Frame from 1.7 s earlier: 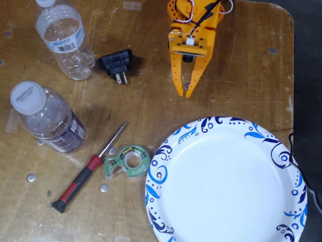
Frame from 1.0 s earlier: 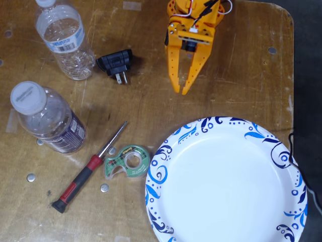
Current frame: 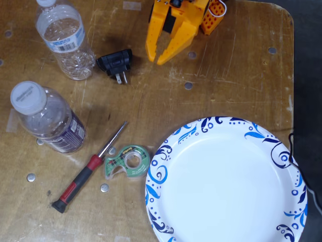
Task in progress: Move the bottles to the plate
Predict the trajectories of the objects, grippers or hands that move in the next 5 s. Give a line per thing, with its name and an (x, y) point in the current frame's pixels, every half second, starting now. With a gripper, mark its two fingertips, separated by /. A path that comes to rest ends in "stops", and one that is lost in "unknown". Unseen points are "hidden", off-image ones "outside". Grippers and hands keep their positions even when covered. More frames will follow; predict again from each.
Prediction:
gripper: (156, 63)/(153, 63) (150, 49)/(147, 49) (136, 28)/(133, 28) outside outside (63, 7)/outside (43, 7)/outside (31, 7)/outside (27, 13)/(23, 1) (26, 11)/(24, 1) (26, 8)/(25, 3)

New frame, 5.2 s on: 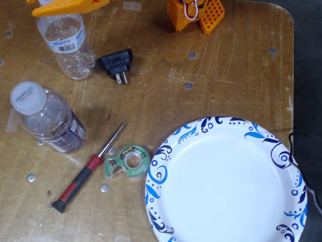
clear water bottle with blue label: (65, 39) (46, 28) (116, 73) (186, 119) (248, 156) (266, 160) (270, 169) (270, 170) (269, 168) (268, 166) (271, 166)
gripper: (24, 5)/(23, 1) outside (93, 1)/(85, 0) (217, 122)/(205, 123) (274, 175)/(263, 177) (301, 182)/(290, 183) (307, 191)/(296, 194) (298, 182)/(287, 184) (298, 180)/(288, 183) (298, 181)/(287, 183) (318, 170)/(297, 175)

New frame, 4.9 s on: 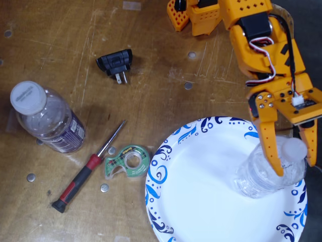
clear water bottle with blue label: (271, 166) (268, 165) (249, 161) (250, 164) (251, 167) stops
gripper: (314, 171)/(294, 177) (316, 168)/(294, 174) outside/(299, 148) (304, 141)/(278, 148) (194, 70)/(149, 76) (49, 78)/(24, 63) (29, 97)/(12, 79) (32, 103)/(13, 85) (35, 122)/(11, 99) (30, 122)/(16, 107) (25, 123)/(14, 109)

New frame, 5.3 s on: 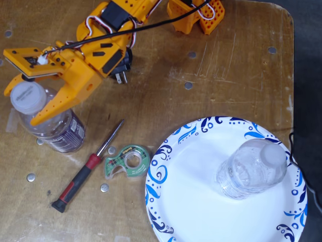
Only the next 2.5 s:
clear bottle with purple label: (50, 118) (47, 116) (33, 112) (78, 140) (157, 158) (185, 172)
gripper: (25, 123)/(12, 109) (19, 117)/(12, 107) (7, 106)/outside (62, 130)/(44, 123) (172, 162)/(148, 161) (201, 183)/(175, 182)

